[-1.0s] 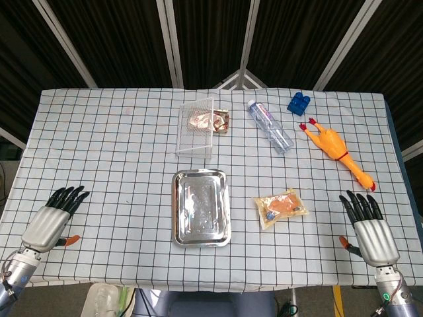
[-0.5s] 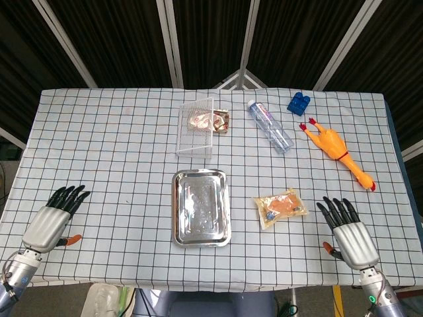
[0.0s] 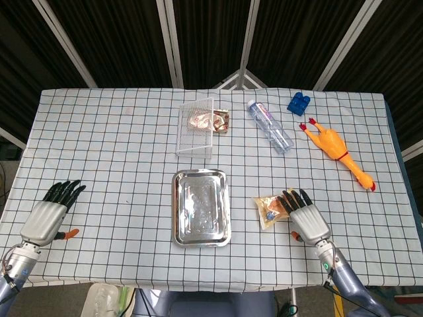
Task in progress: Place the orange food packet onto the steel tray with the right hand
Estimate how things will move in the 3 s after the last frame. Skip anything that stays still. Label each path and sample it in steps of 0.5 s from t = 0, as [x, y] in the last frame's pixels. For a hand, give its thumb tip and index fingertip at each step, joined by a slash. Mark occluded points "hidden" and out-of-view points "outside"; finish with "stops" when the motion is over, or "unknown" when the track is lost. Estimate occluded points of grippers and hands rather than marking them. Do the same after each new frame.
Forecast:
orange food packet: [281, 207] [281, 207] [279, 215] [243, 214] [212, 213] [206, 206] [206, 205]
right robot hand: [292, 232]/[278, 197] [286, 225]/[272, 193] [278, 223]/[268, 199] [242, 220]/[232, 198] [207, 220]/[197, 199] [202, 216]/[193, 187] [263, 215]/[252, 177]

